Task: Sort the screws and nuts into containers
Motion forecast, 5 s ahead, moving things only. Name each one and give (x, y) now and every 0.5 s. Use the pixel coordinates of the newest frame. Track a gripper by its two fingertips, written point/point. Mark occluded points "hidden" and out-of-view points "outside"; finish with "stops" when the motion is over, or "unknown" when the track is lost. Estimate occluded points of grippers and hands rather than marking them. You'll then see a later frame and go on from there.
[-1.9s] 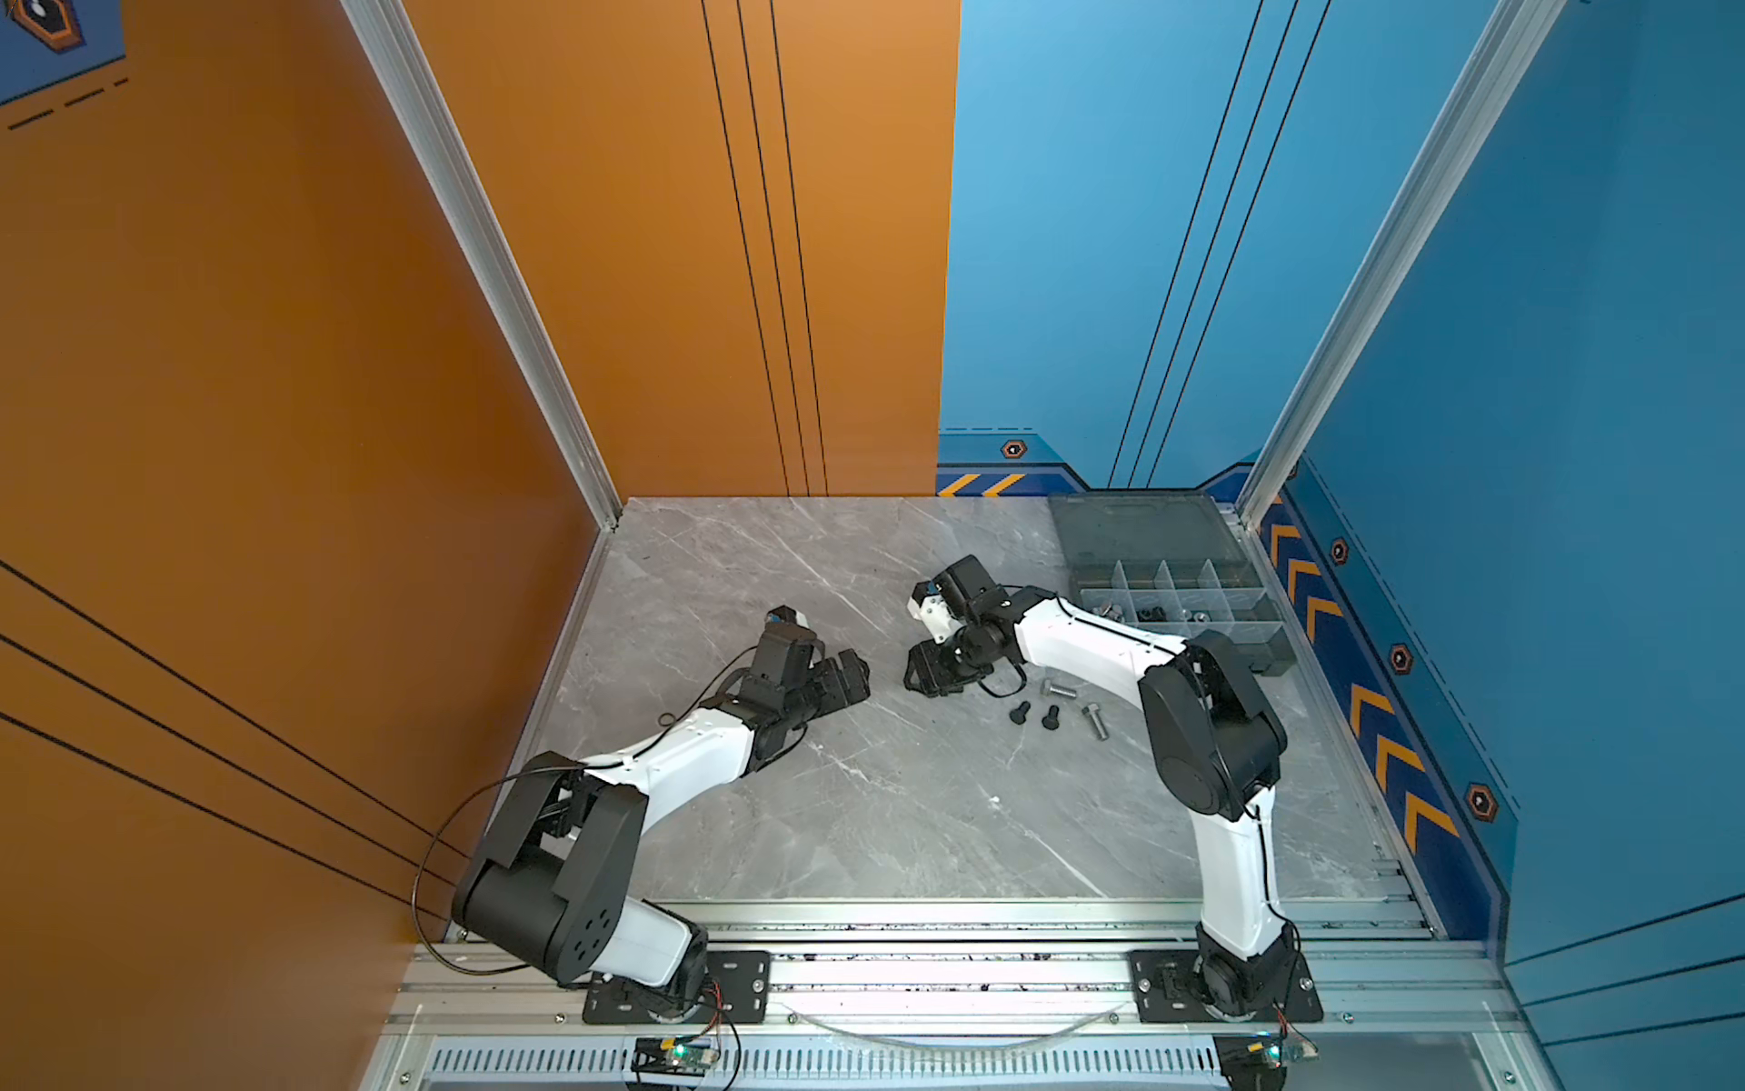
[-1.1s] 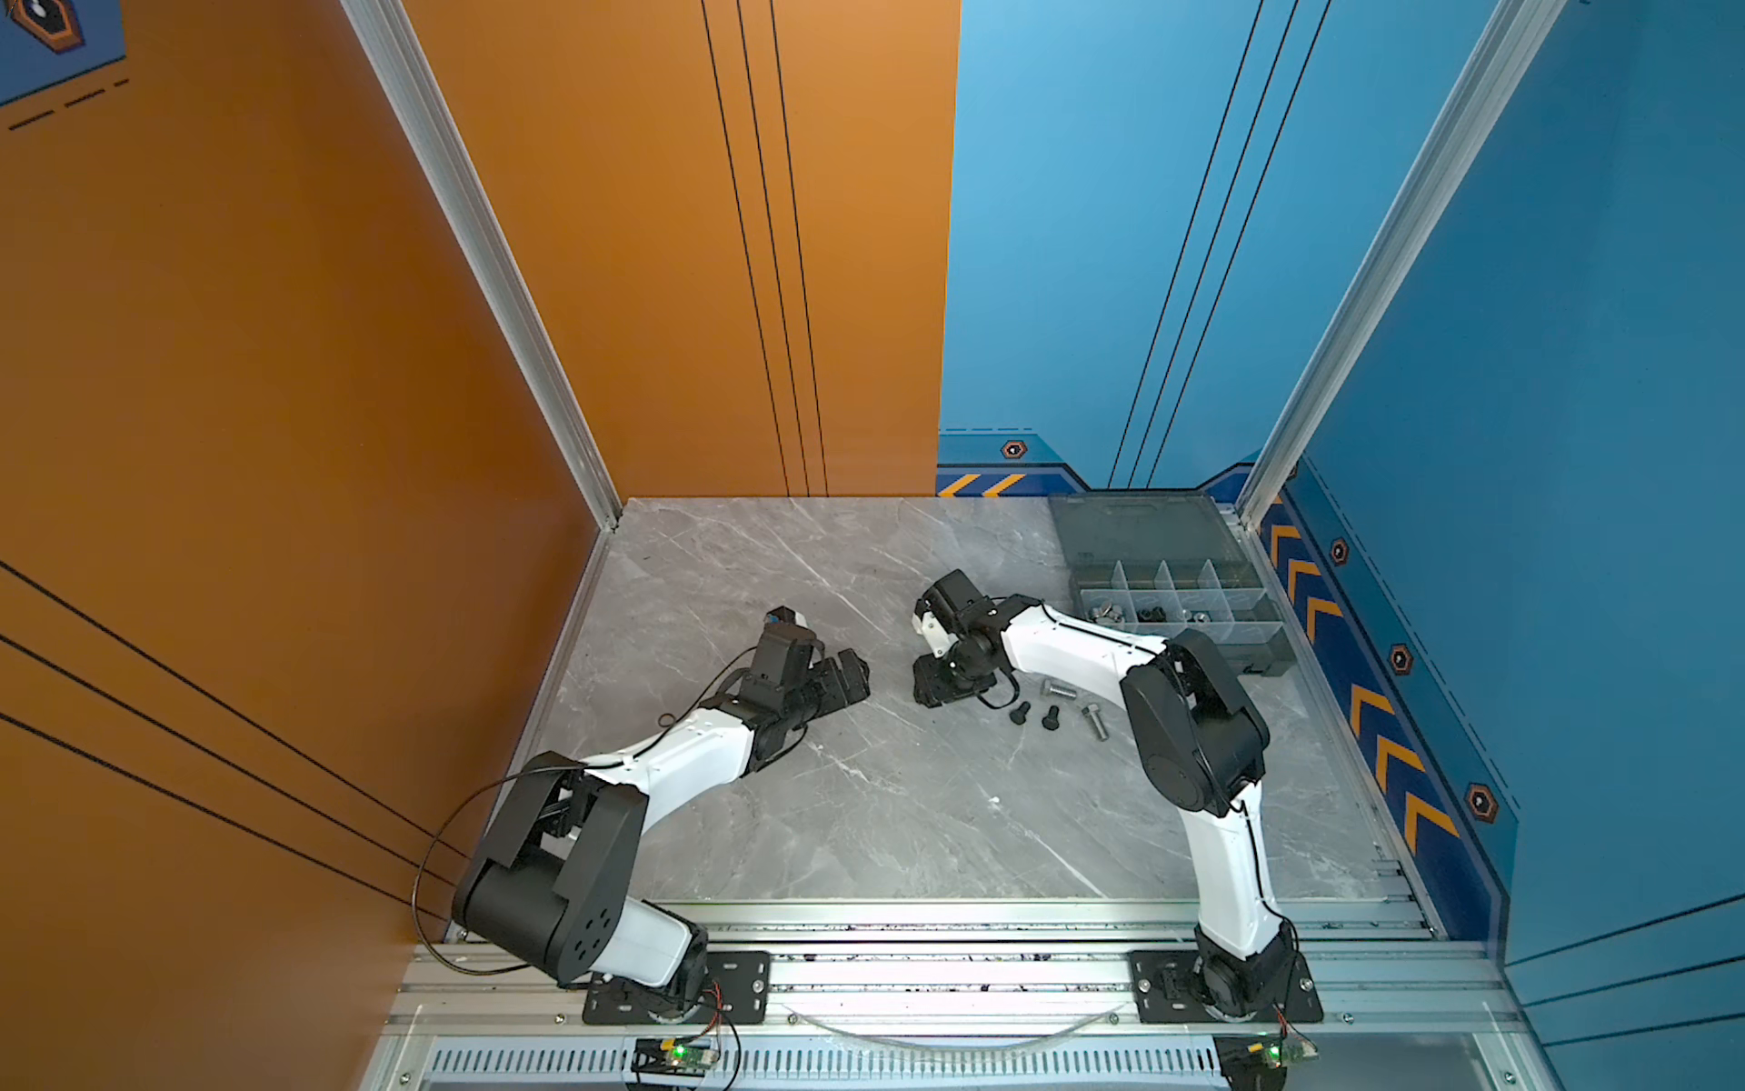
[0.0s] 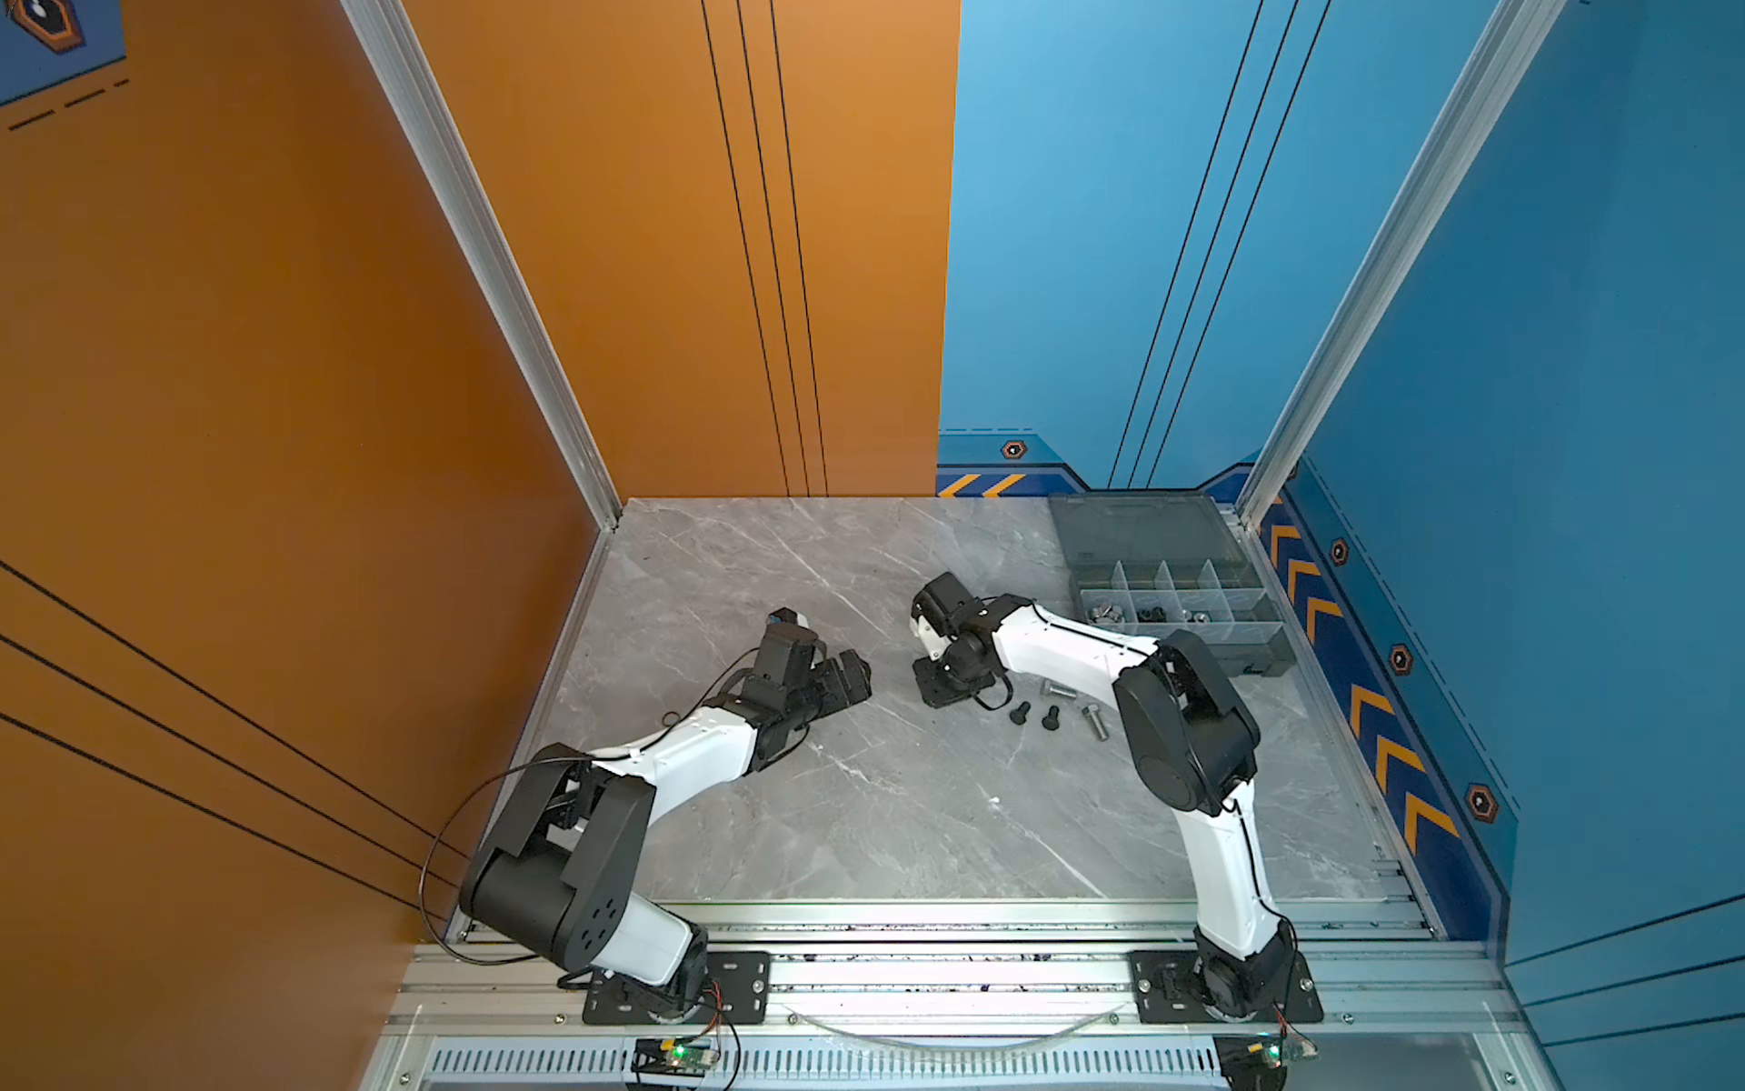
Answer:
robot's right gripper: (929, 697)/(939, 694) (1005, 619)/(1016, 619) (1086, 639)/(1098, 641) (1111, 646)/(1124, 648) (1109, 651)/(1122, 653) (1102, 649)/(1125, 653) (1097, 631)/(1124, 635) (991, 662)/(1019, 658) (952, 676)/(982, 670) (949, 686)/(972, 666) (965, 688)/(974, 659)

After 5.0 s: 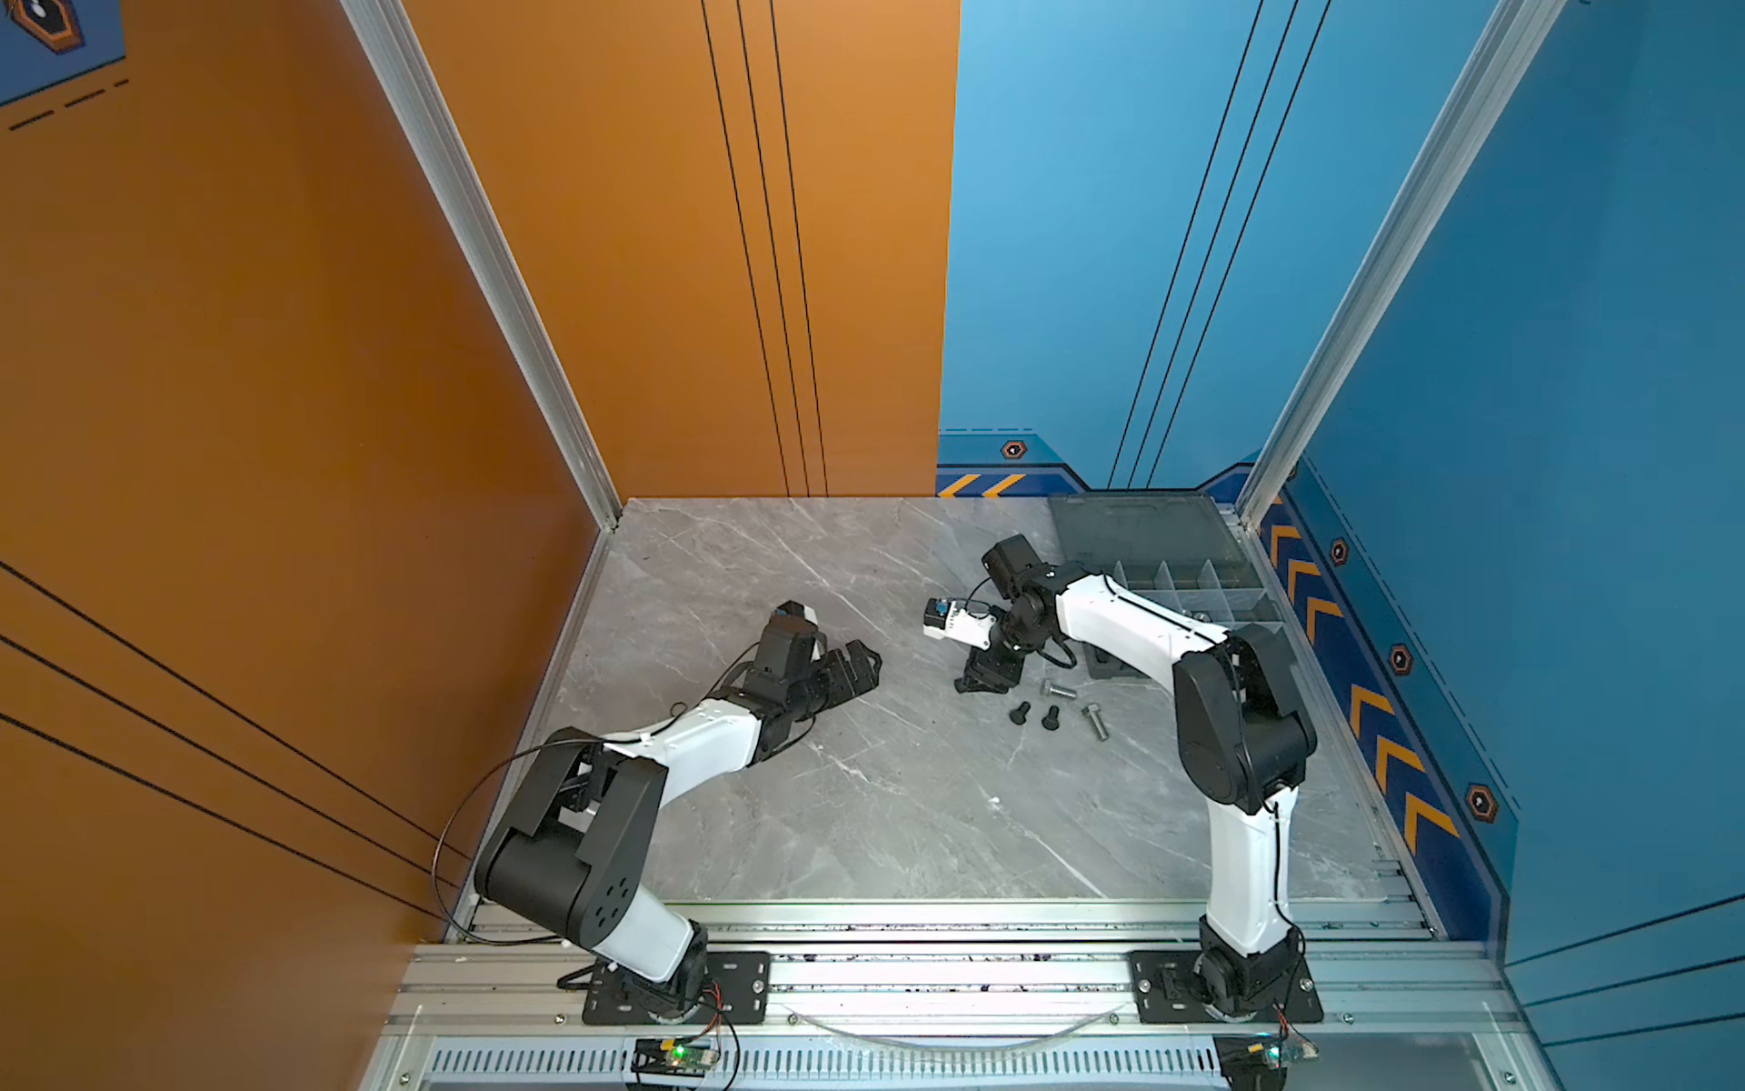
robot's right gripper: (965, 688)/(974, 659) (964, 704)/(969, 677) (956, 704)/(960, 678) (960, 697)/(962, 686) (971, 680)/(975, 671) (1043, 587)/(1054, 582) (1099, 622)/(1111, 618) (1105, 629)/(1117, 625) stops

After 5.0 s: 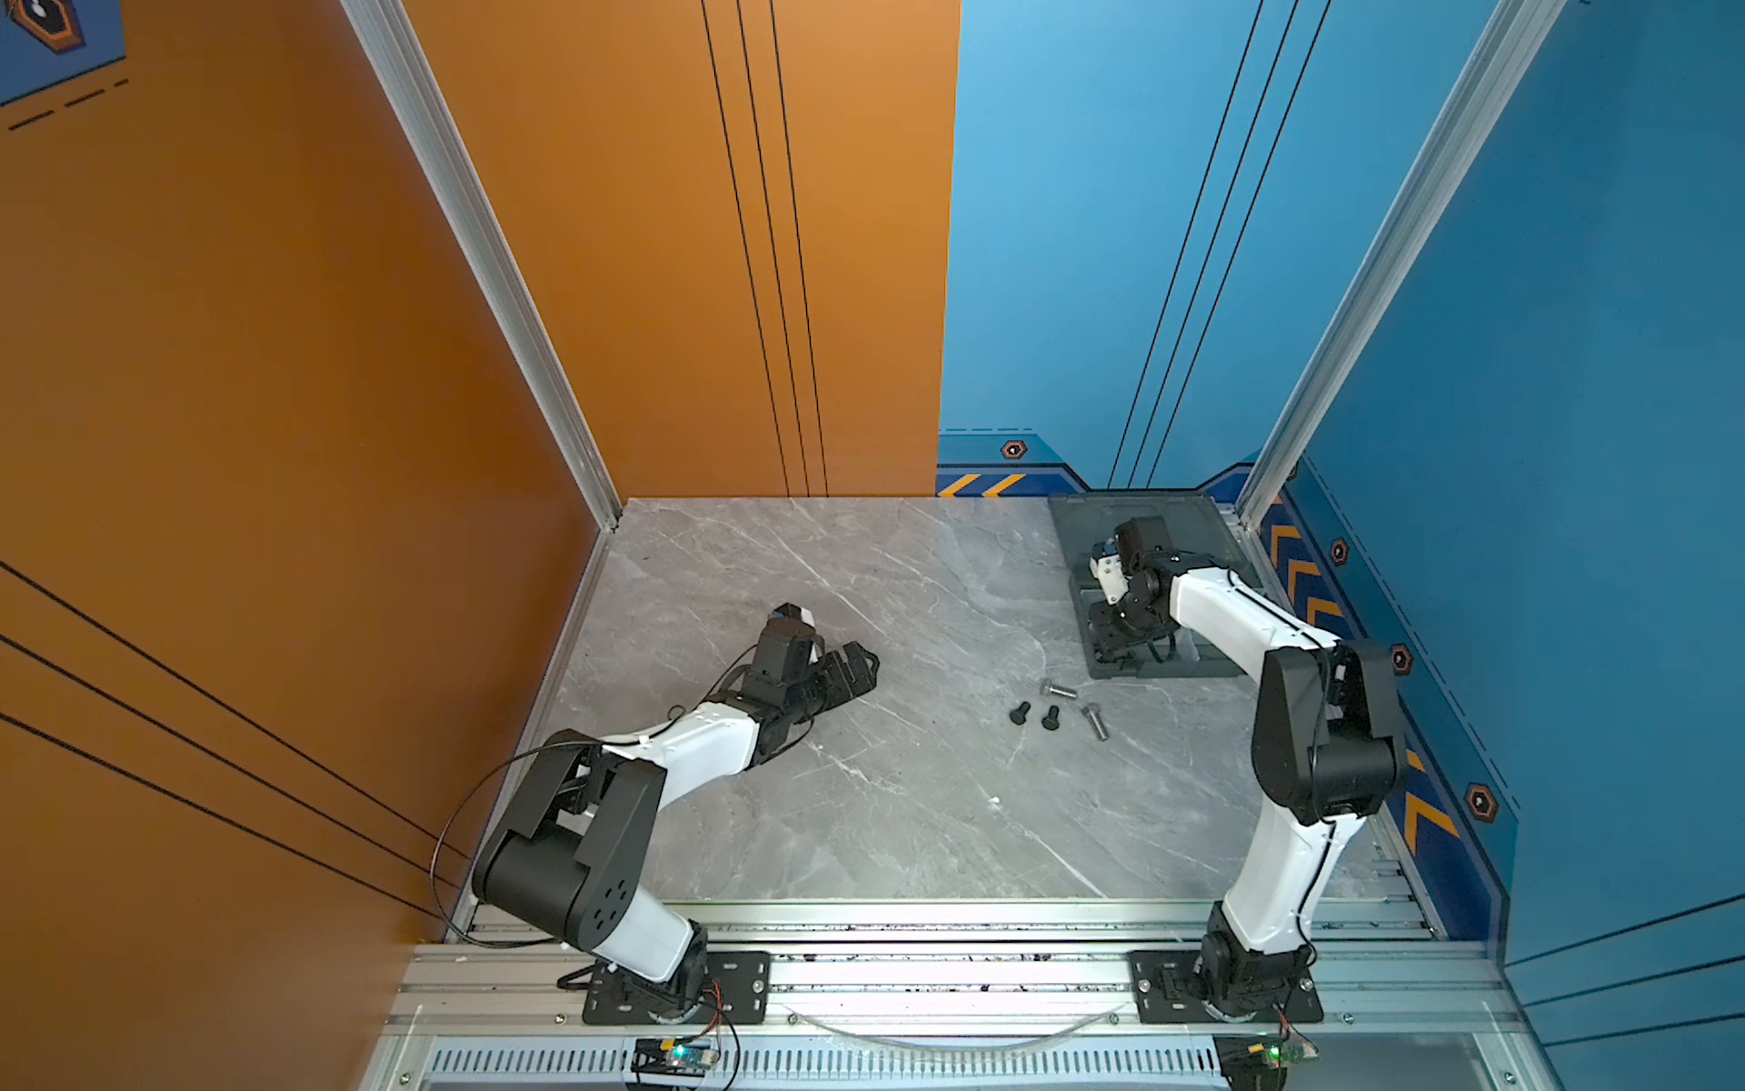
robot's left gripper: (826, 685)/(876, 661) (826, 686)/(876, 661) (876, 671)/(931, 659) stops
robot's right gripper: (1099, 638)/(1125, 632) (1075, 620)/(1110, 617) (1042, 680)/(1079, 689) (1038, 715)/(1072, 725) (1034, 721)/(1065, 731) (1037, 724)/(1062, 732) (1045, 723)/(1058, 727) (1074, 659)/(1087, 663) (1121, 641)/(1133, 647) stops

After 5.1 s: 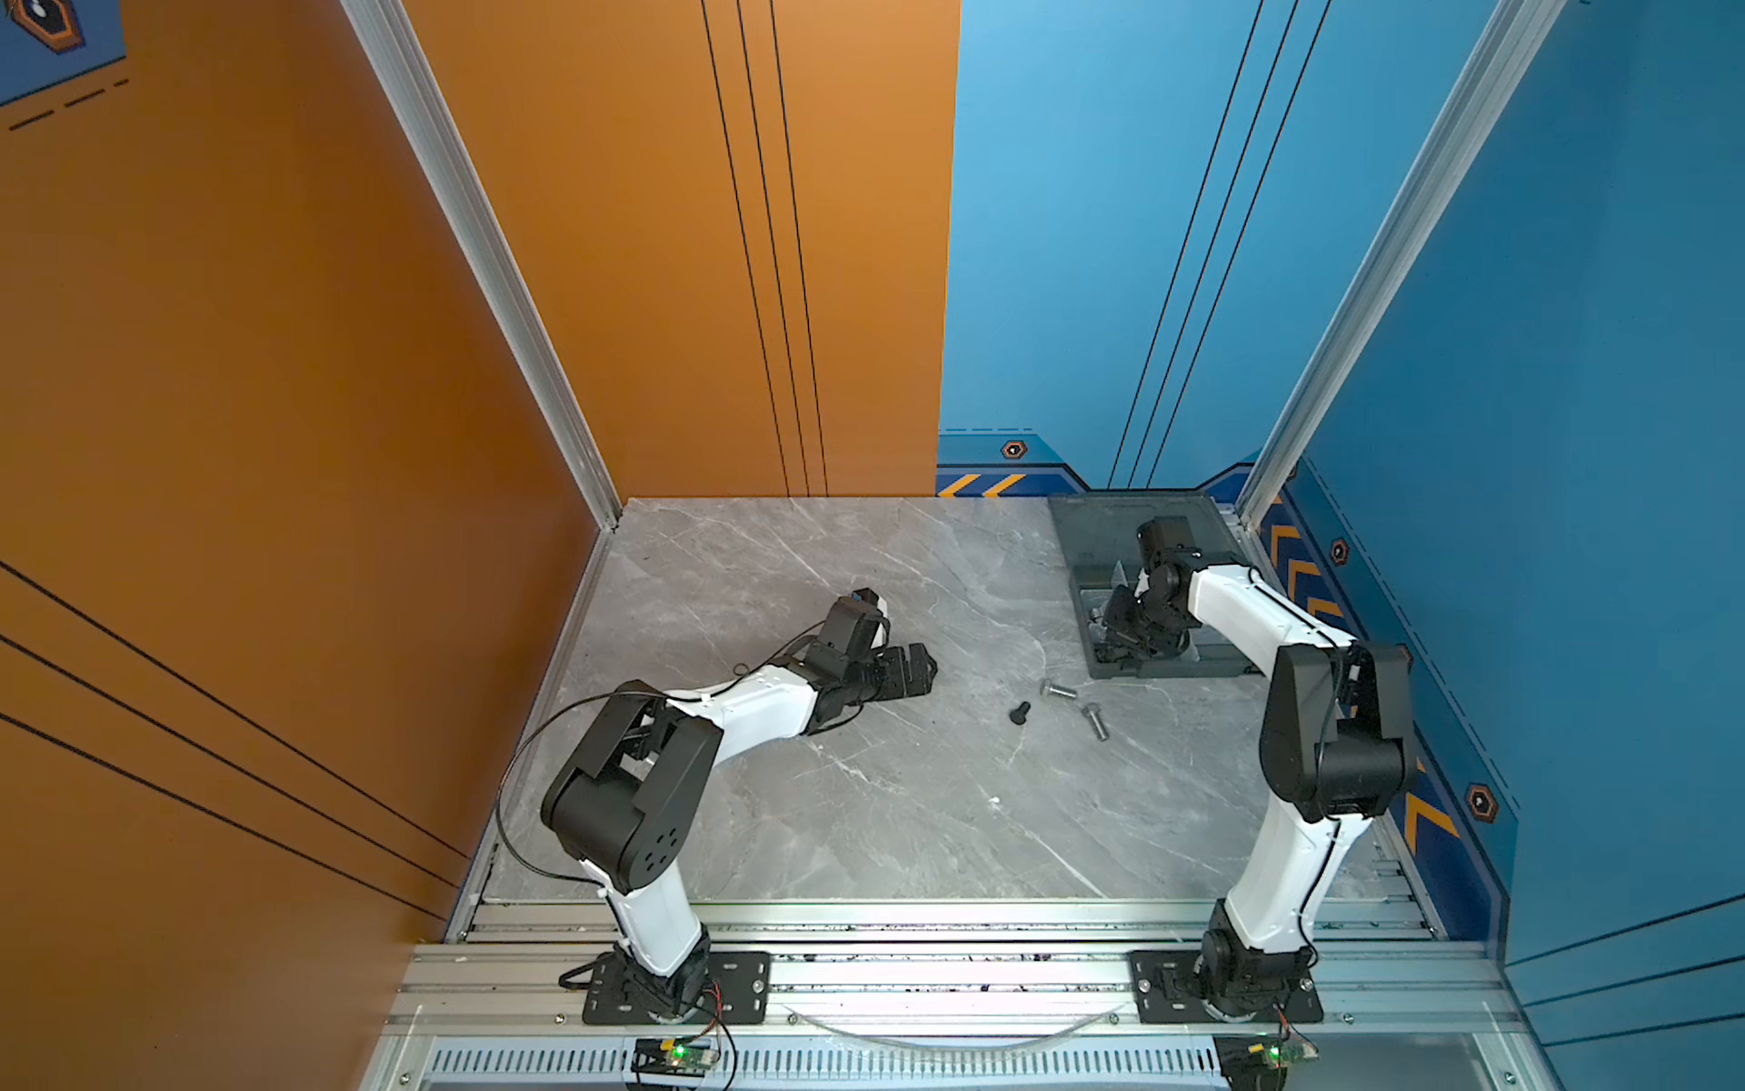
robot's right gripper: (1110, 637)/(1122, 644) (1096, 626)/(1120, 637) (1021, 675)/(1048, 684) (995, 706)/(1024, 716) (995, 710)/(1024, 721) (1000, 711)/(1023, 719) (1006, 711)/(1023, 717) (1010, 706)/(1023, 710) (1104, 632)/(1117, 639) (1155, 646)/(1167, 654) (1154, 643)/(1166, 651)

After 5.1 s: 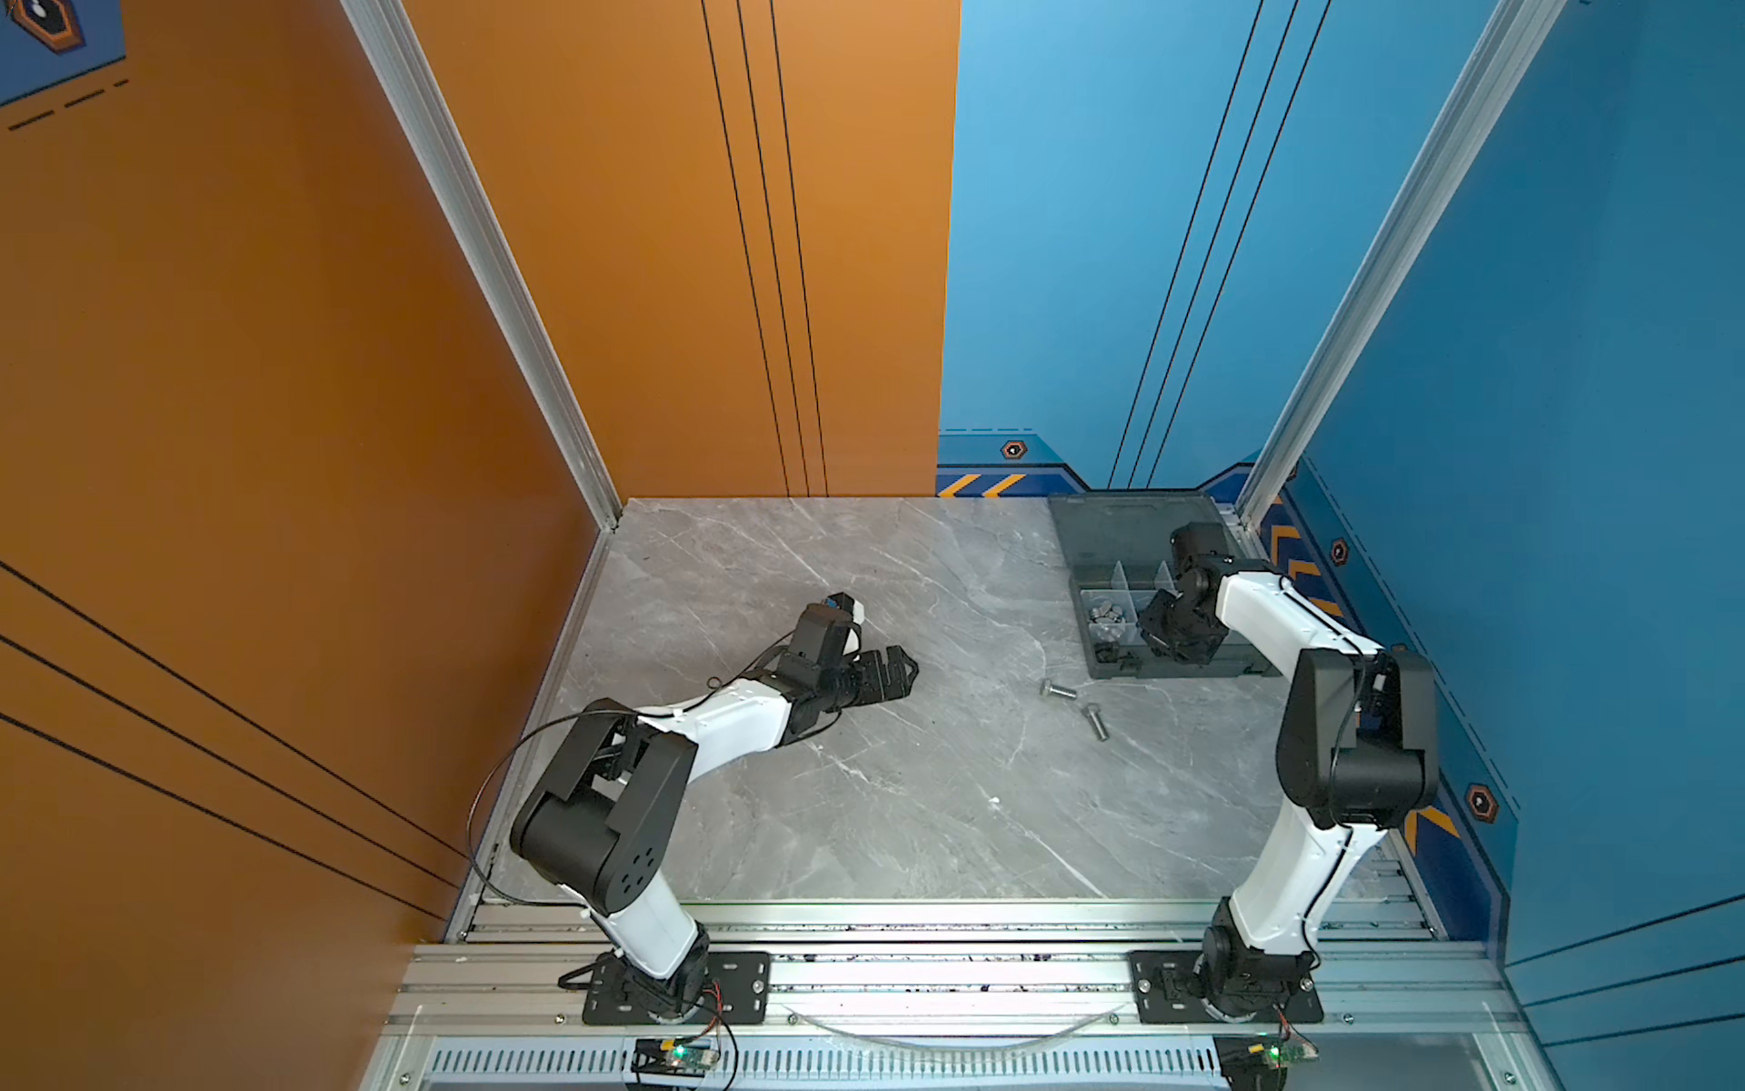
silver bolt: (1096, 720) (1096, 720) (1096, 720) (1096, 720) (1096, 720) (1096, 720) (1096, 720) (1096, 722) (1108, 695) (1162, 667) (1231, 643)
robot's right gripper: (1154, 644)/(1166, 651) (1150, 637)/(1170, 650) (1140, 631)/(1164, 645) (1093, 660)/(1128, 663) (1077, 709)/(1113, 706) (1076, 715)/(1111, 710) (1077, 716)/(1109, 711) (1085, 717)/(1099, 715) (1084, 695)/(1098, 696) (1192, 646)/(1203, 657) (1233, 630)/(1241, 644)

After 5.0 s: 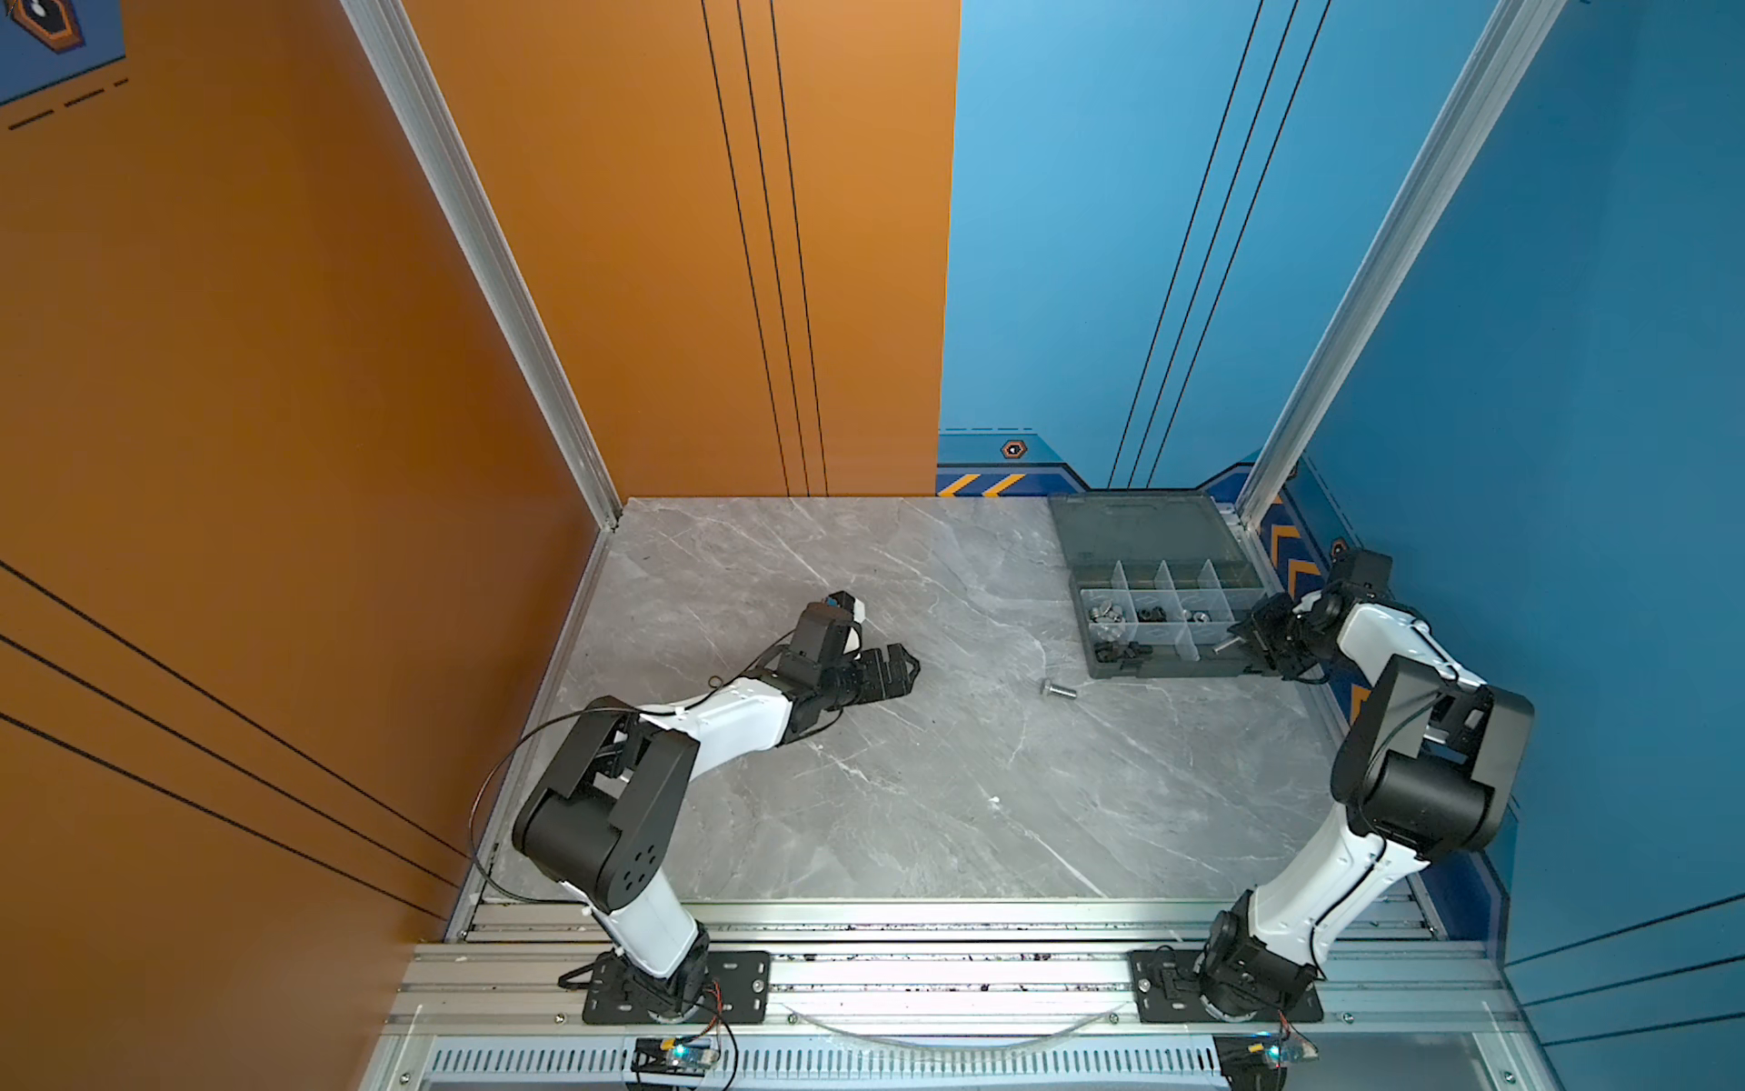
robot's right gripper: (1233, 631)/(1241, 644) (1243, 623)/(1248, 637) (1240, 628)/(1246, 643) (1239, 625)/(1246, 643) (1226, 608)/(1238, 626) (1107, 605)/(1133, 604) (1048, 676)/(1070, 660) (1048, 705)/(1067, 687) (1047, 708)/(1064, 689) (1053, 704)/(1060, 696) (1054, 695)/(1059, 692)

